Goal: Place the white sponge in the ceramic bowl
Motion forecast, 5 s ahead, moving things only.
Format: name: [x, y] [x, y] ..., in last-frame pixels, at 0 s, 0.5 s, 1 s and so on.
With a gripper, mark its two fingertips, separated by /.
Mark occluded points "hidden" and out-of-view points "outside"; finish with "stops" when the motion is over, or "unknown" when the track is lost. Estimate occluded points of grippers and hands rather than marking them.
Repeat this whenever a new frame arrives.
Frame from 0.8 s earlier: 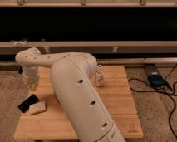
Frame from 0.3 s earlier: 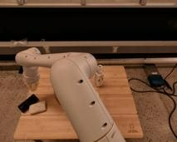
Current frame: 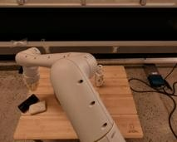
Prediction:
robot's right gripper: [31, 91]/[34, 90] [31, 91]/[34, 90] [31, 91]/[34, 90] [31, 91]/[34, 90] [29, 93]/[32, 92] [20, 105]/[22, 104] [20, 117]/[31, 106] [23, 119]/[41, 103] [23, 119]/[39, 102] [25, 120]/[40, 103] [32, 116]/[44, 101]

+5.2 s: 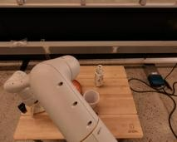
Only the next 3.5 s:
white sponge: [37, 108] [42, 105] [47, 102] [56, 98] [68, 90] [65, 85] [66, 84] [68, 91]
robot's right gripper: [33, 115]/[43, 103] [36, 109]/[39, 106] [42, 105]/[43, 104] [57, 98]/[58, 98] [65, 91]/[71, 89] [57, 87]/[74, 83] [57, 86]/[75, 82] [61, 85]/[79, 82]

